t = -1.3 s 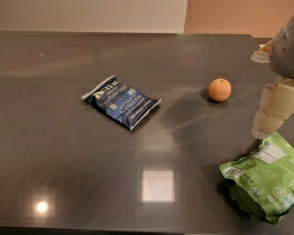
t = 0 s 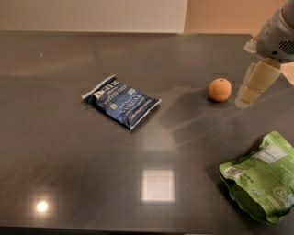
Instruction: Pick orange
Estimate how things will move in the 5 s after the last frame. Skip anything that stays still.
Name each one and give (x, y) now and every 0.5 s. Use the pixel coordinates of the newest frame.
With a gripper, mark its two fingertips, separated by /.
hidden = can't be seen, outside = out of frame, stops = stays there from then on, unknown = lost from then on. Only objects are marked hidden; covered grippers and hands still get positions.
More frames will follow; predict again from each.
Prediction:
orange: (220, 90) (220, 90) (220, 90) (220, 90) (220, 90) (220, 90) (220, 90) (219, 91) (217, 90) (216, 82) (215, 75)
robot gripper: (241, 106)/(245, 47) (234, 103)/(243, 53) (230, 103)/(242, 59) (229, 105)/(241, 67) (226, 106)/(238, 70) (223, 106)/(235, 70) (220, 105)/(229, 76) (220, 101)/(224, 83) (219, 97)/(221, 83) (219, 90)/(220, 74) (219, 83)/(219, 66)

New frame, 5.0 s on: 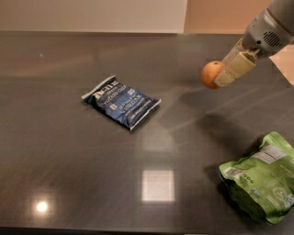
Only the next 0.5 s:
orange: (215, 75) (210, 61)
robot gripper: (219, 83)/(219, 66) (215, 70)/(216, 51)

